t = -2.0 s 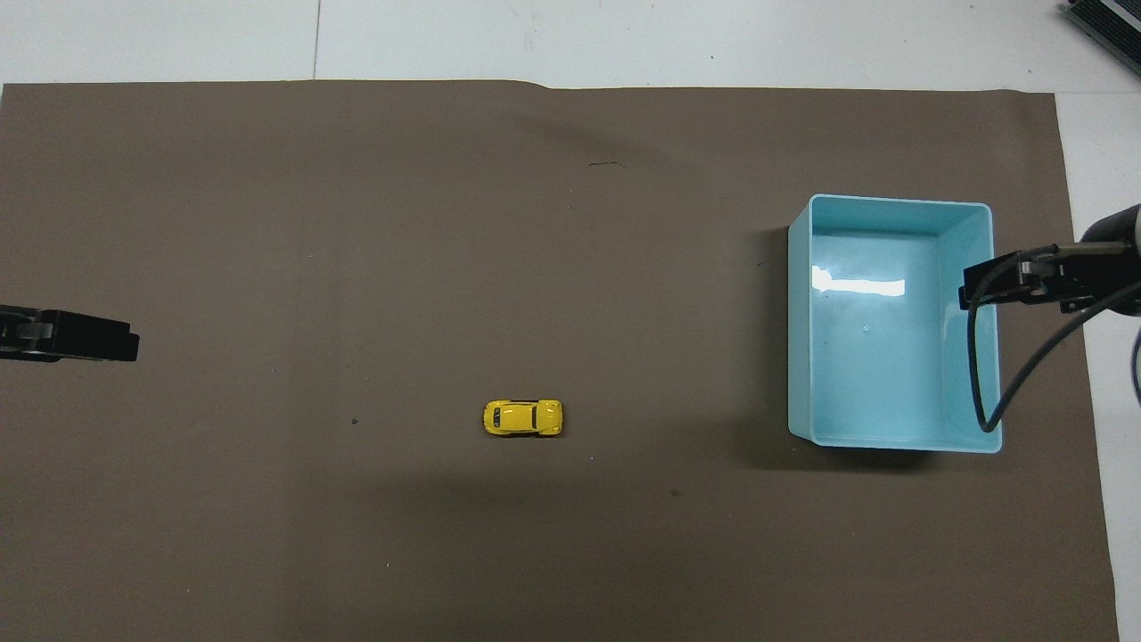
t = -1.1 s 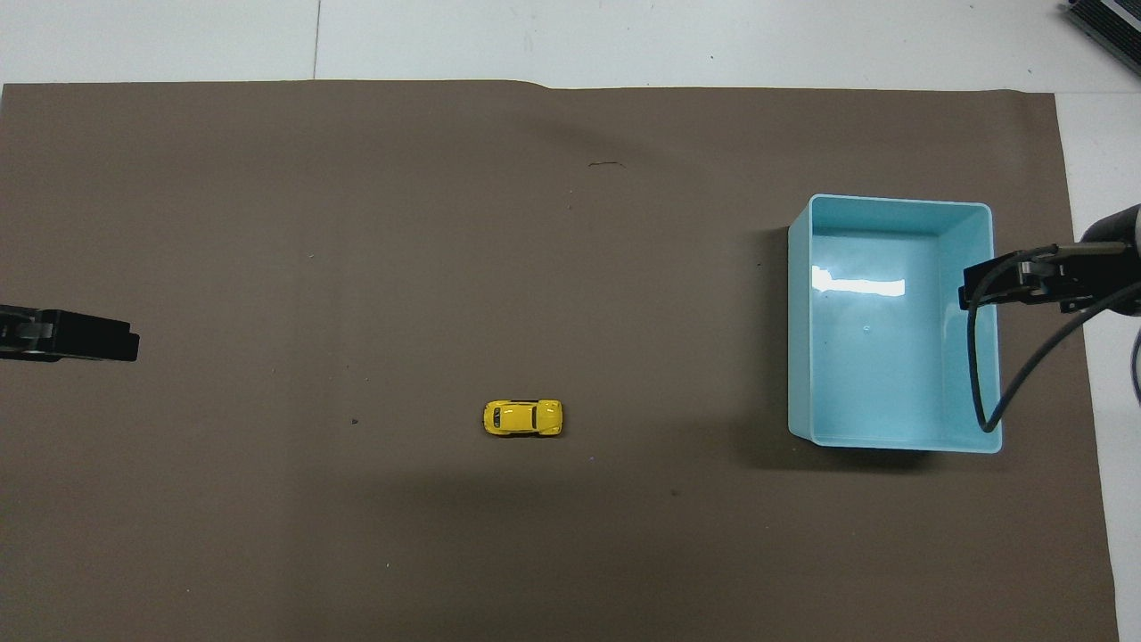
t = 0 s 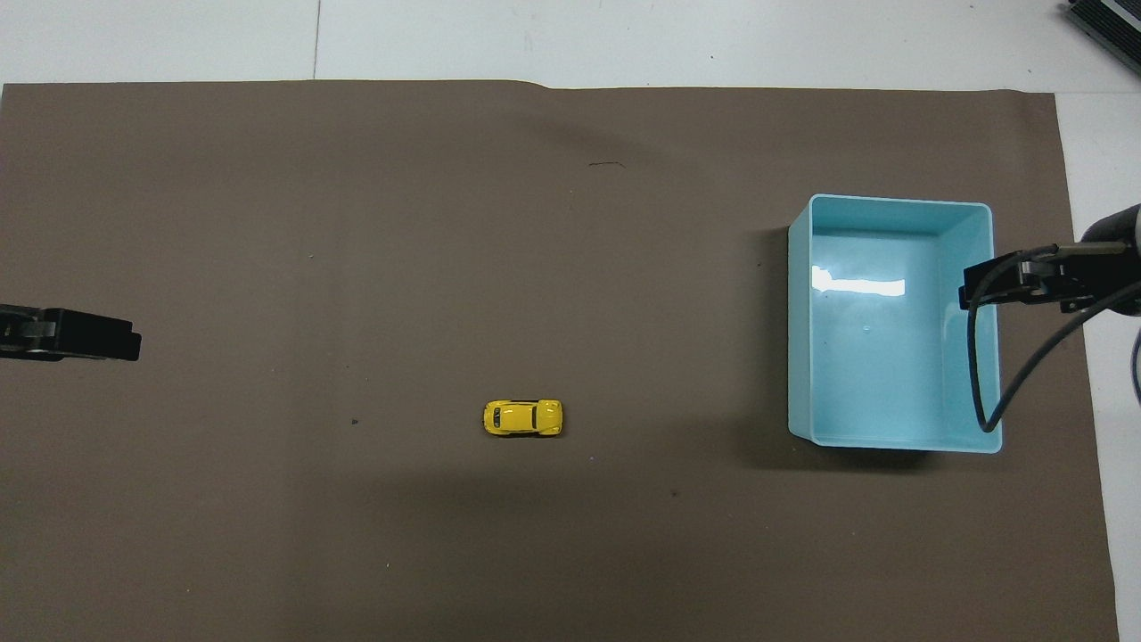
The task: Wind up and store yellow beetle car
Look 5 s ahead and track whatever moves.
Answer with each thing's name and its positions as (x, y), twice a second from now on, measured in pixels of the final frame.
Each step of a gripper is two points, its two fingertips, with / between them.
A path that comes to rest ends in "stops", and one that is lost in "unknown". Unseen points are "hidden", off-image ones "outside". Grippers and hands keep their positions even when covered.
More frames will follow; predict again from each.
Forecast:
robot's left gripper: (126, 345)/(15, 343) (126, 345)/(15, 343) (127, 343)/(16, 345) (150, 320)/(49, 371) (155, 301)/(93, 396) (250, 311)/(234, 408) (339, 332)/(344, 419) (448, 355)/(469, 429) (521, 394)/(542, 459) (524, 406)/(546, 466) (505, 389)/(532, 447)

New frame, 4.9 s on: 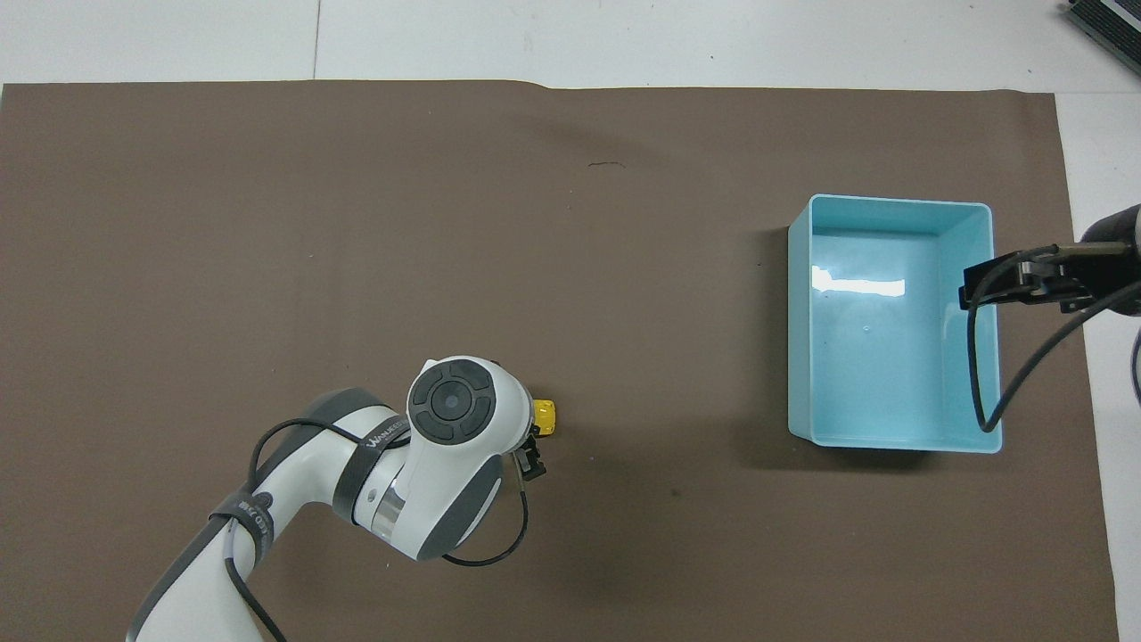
yellow beetle toy car: (515, 417) (515, 417) (516, 416) (493, 416) (455, 422) (427, 426) (424, 426) (549, 406) (732, 372) (748, 366) (749, 366)
robot's left gripper: (506, 391)/(532, 449) (506, 387)/(532, 445) (513, 401)/(526, 428) (489, 399)/(502, 426) (447, 405)/(461, 432) (417, 410)/(429, 436) (410, 407)/(428, 448) (377, 350)/(406, 410) (336, 291)/(373, 356) (298, 235)/(343, 307) (295, 207)/(322, 295)

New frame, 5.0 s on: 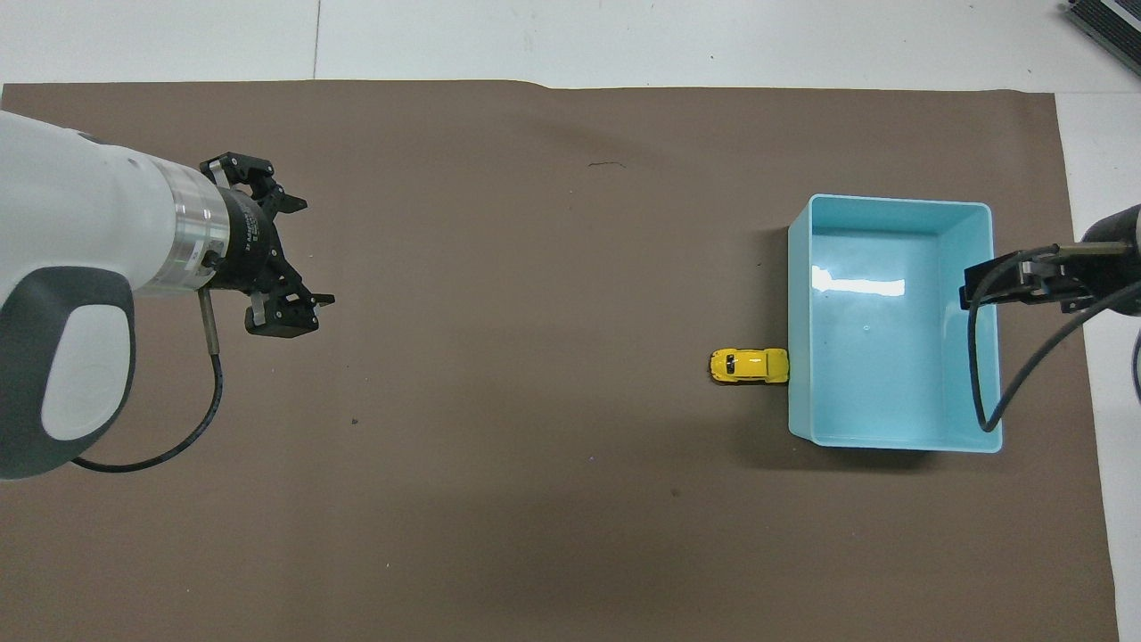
robot's left gripper: (295, 207)/(321, 294) (256, 185)/(243, 283) (189, 191)/(138, 275) (144, 231)/(59, 275) (152, 308)/(53, 308) (142, 329)/(35, 325) (141, 313)/(37, 311) (141, 311)/(37, 309) (143, 320)/(39, 318) stops
robot's right gripper: (1064, 301)/(969, 298) (1024, 307)/(932, 304) (945, 320)/(859, 308) (914, 345)/(835, 308) (883, 361)/(822, 300) (799, 371)/(777, 300) (765, 380)/(753, 313) (757, 392)/(745, 328) (749, 396)/(737, 334) (751, 387)/(743, 347) (738, 380)/(731, 349)

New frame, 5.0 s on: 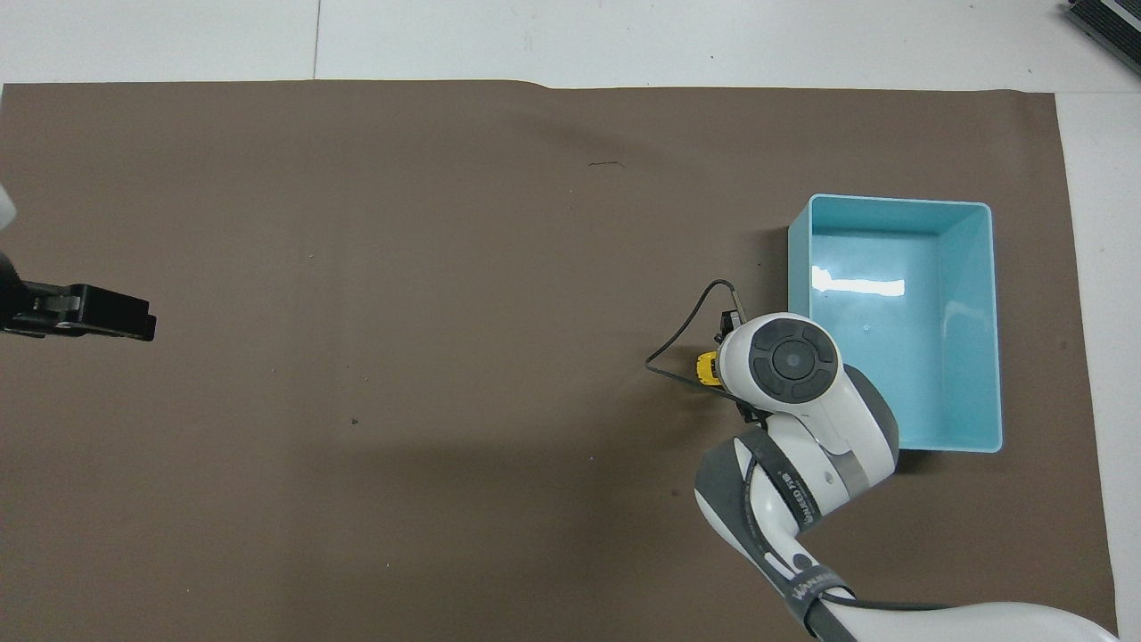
yellow beetle toy car: (736, 367) (726, 353) (763, 331) (816, 316) (879, 313) (912, 323) (914, 333) (897, 343) (881, 353) (872, 350) (870, 350)
robot's right gripper: (737, 380)/(730, 349) (729, 364)/(721, 331) (758, 343)/(744, 310) (825, 326)/(803, 297) (897, 319)/(868, 297) (915, 329)/(881, 318) (935, 334)/(901, 332) (910, 345)/(878, 346) (894, 356)/(863, 358) (901, 342)/(847, 347) (951, 306)/(883, 311)

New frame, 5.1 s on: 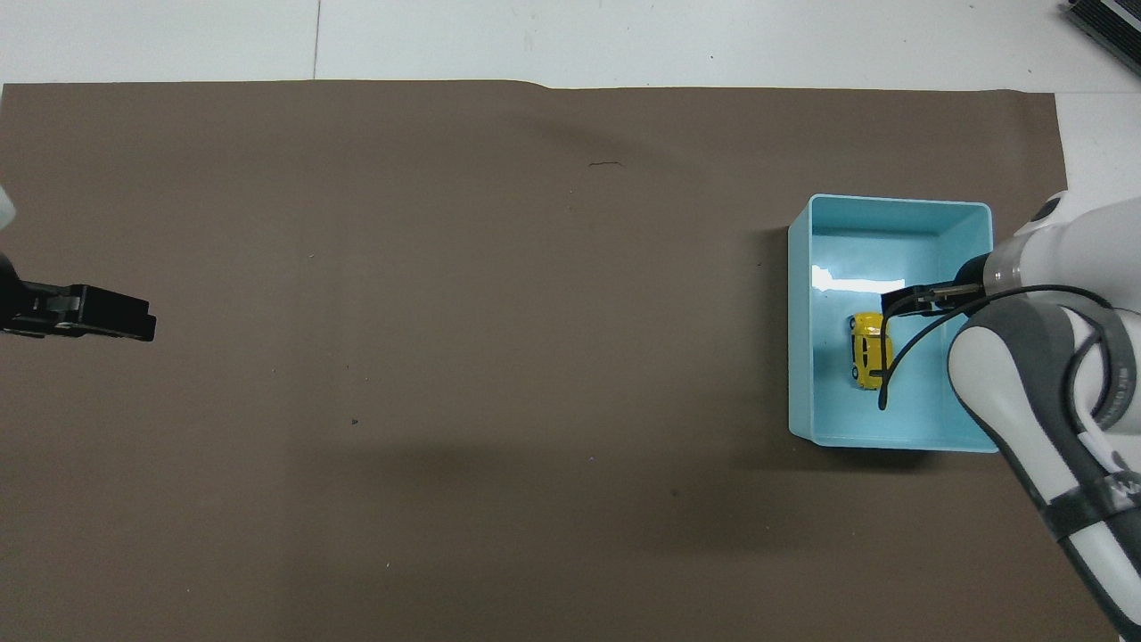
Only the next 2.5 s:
robot's right gripper: (959, 302)/(890, 307) (1013, 290)/(931, 288) (1070, 290)/(977, 286) (1100, 296)/(1002, 292) (1113, 294)/(1013, 289) (1113, 294)/(1013, 289)

